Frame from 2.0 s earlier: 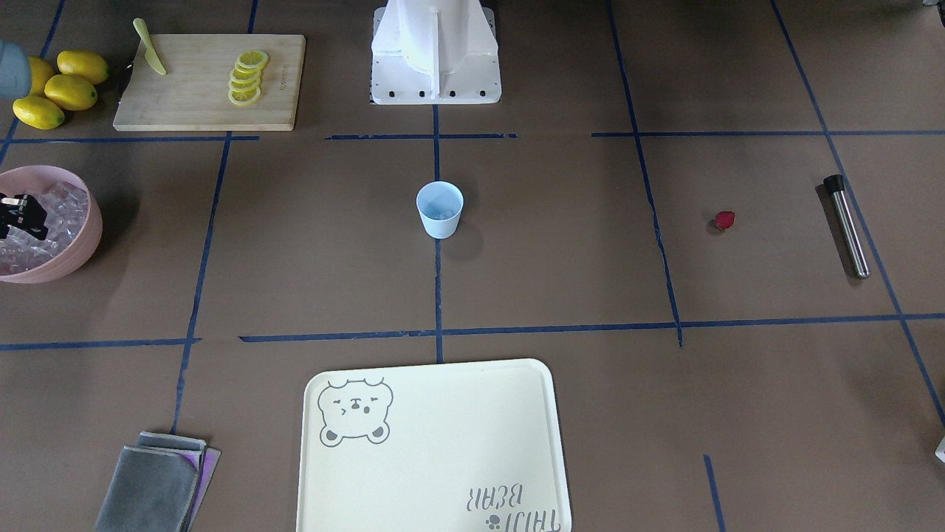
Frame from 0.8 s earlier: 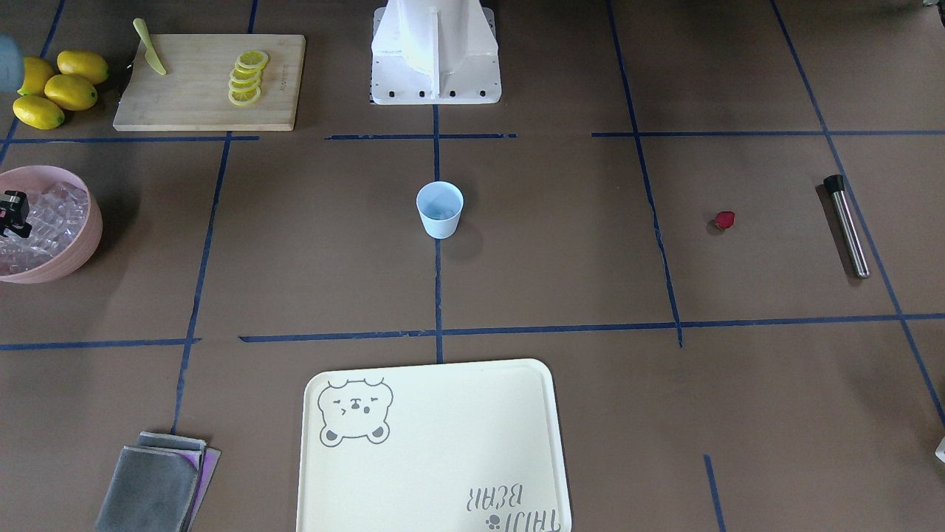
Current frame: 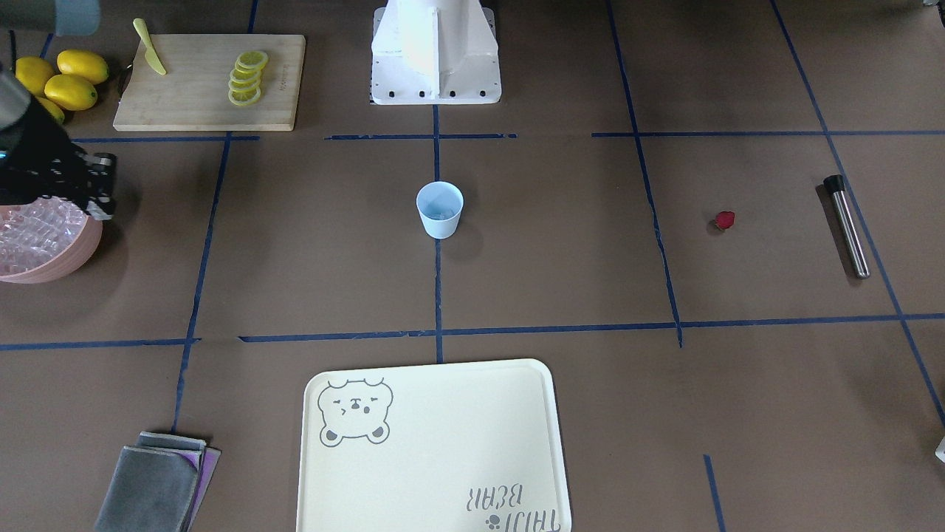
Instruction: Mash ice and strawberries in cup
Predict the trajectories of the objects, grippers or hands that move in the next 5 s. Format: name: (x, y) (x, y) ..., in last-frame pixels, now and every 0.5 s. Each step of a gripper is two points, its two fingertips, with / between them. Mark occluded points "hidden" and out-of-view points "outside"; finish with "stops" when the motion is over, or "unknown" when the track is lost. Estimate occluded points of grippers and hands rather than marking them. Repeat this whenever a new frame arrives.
clear ice cube: (99, 211) (205, 203) (311, 194) (417, 185) (434, 191) hidden hidden hidden hidden hidden hidden
robot's left gripper: outside outside outside outside outside outside outside outside outside outside (932, 148)/(880, 143)
robot's right gripper: (139, 213)/(123, 214) (302, 188)/(288, 188) (401, 179)/(387, 180) (434, 186)/(421, 186) (444, 194)/(430, 194) (447, 196)/(434, 195) (450, 194)/(434, 194) (463, 191)/(423, 191) (472, 188)/(417, 186) (448, 202)/(389, 200) (325, 233)/(257, 234)

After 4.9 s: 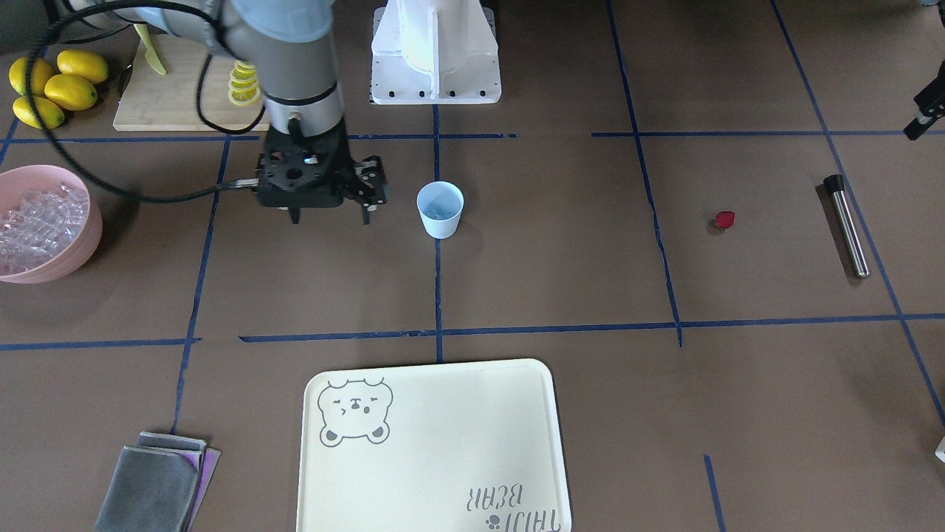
robot's left gripper: outside/(900, 140) (886, 156)/(836, 152) (848, 171)/(798, 171) (806, 178)/(756, 180) (772, 192)/(723, 196) (756, 214)/(710, 217) (747, 221)/(702, 224) (741, 224)/(701, 227) (739, 224)/(705, 227) (737, 224)/(708, 226) (733, 223)/(718, 224)
robot's right gripper: (356, 228)/(291, 227) (187, 244)/(111, 249) (44, 252)/outside outside outside stops

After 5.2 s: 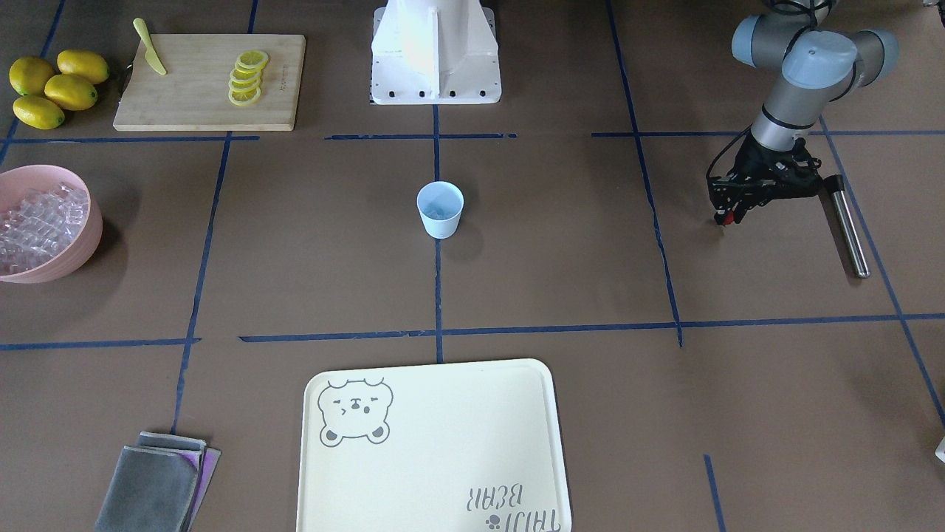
red strawberry: (727, 217) (650, 201) (575, 185) (514, 190) (453, 195) (438, 192) (440, 198) (443, 208) stops
robot's left gripper: (730, 215)/(715, 216) (699, 193)/(683, 194) (579, 189)/(562, 192) (476, 194)/(459, 197) (451, 200)/(434, 203) (447, 194)/(430, 197) (450, 194)/(432, 197) (467, 188)/(416, 196) (496, 193)/(442, 198) (596, 210)/(540, 213) (720, 231)/(661, 229)

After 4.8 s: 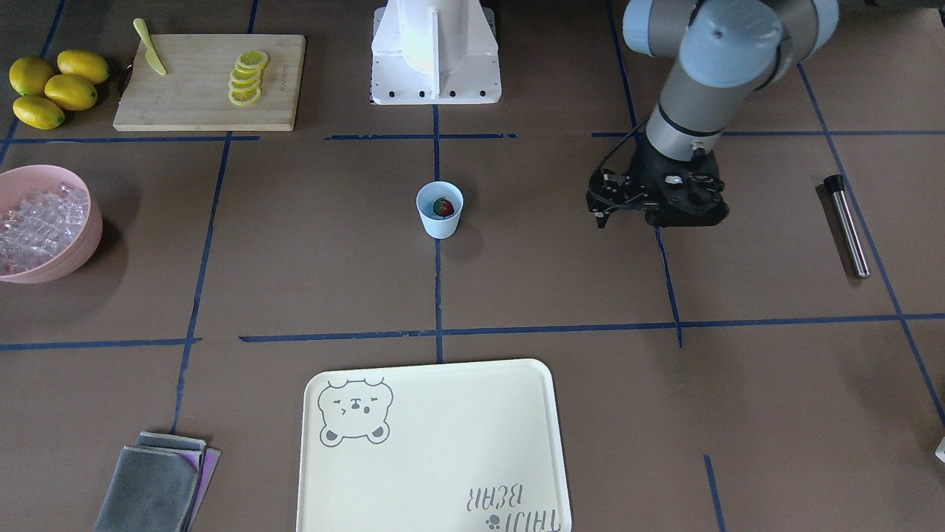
robot's left gripper: (654, 224)/(597, 224) (797, 230)/(738, 225) (892, 220)/(835, 215) (902, 244)/(853, 242) (894, 250)/(849, 250) (885, 251)/(839, 252) (878, 251)/(832, 251) (875, 250)/(831, 250) (868, 251)/(835, 251) (856, 253)/(842, 252) (846, 258)/(831, 255)

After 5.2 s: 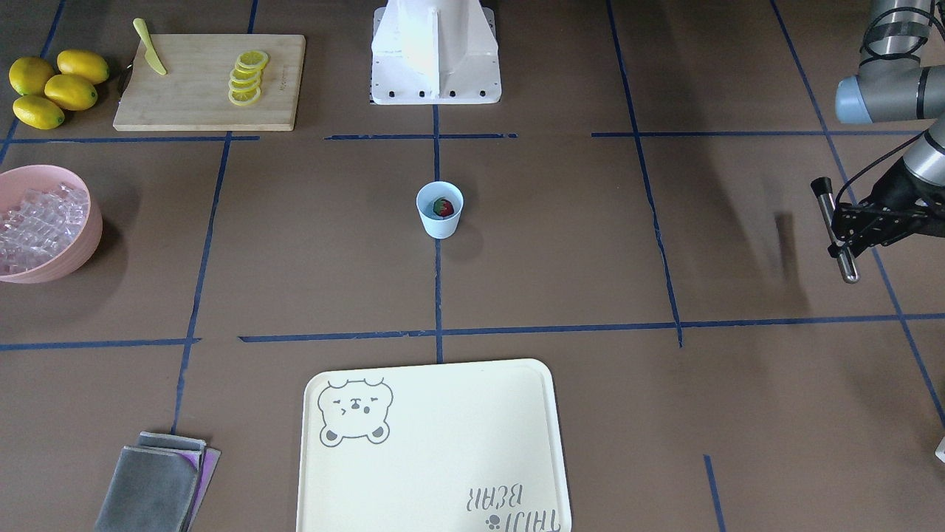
steel muddler with black tip: (834, 229) (854, 229) (788, 218) (710, 206) (634, 191) (564, 171) (494, 151) (454, 143) (443, 154) (442, 172) (442, 178)
robot's left gripper: (845, 258)/(830, 254) (874, 259)/(853, 255) (857, 260)/(833, 255) (720, 226)/(698, 216) (577, 211)/(559, 197) (528, 186)/(509, 173) (481, 145)/(463, 135) (464, 138)/(446, 128) (441, 146)/(423, 136) (449, 176)/(432, 166) (452, 185)/(435, 175)

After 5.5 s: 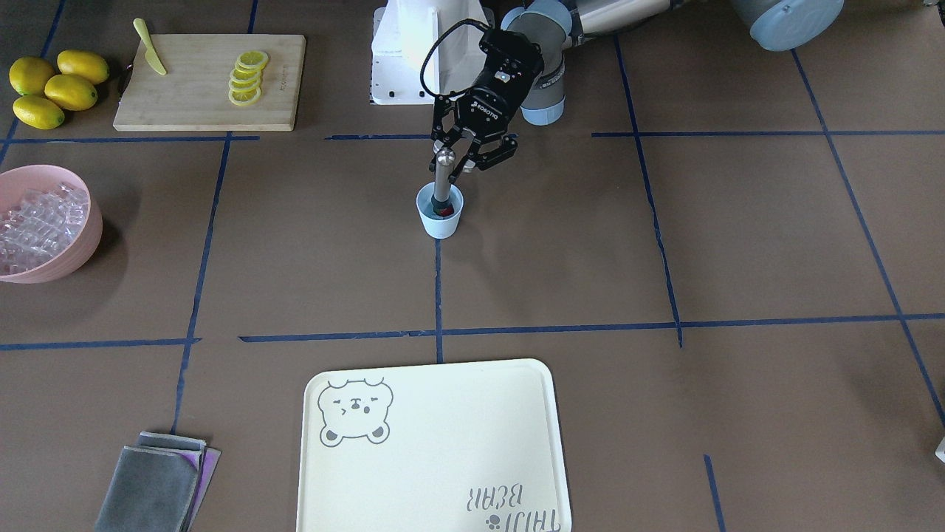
steel muddler with black tip: (443, 183) (447, 190) (448, 192) (450, 194) (450, 185) (456, 158) (480, 133) (543, 149) (629, 186) (681, 177) (734, 167)
robot's left gripper: (447, 181)/(431, 171) (451, 190)/(435, 181) (451, 193)/(435, 184) (453, 197)/(437, 189) (454, 194)/(438, 186) (462, 148)/(444, 137) (478, 110)/(458, 96) (549, 159)/(532, 144) (650, 204)/(635, 191) (740, 197)/(725, 188) (778, 190)/(764, 185)

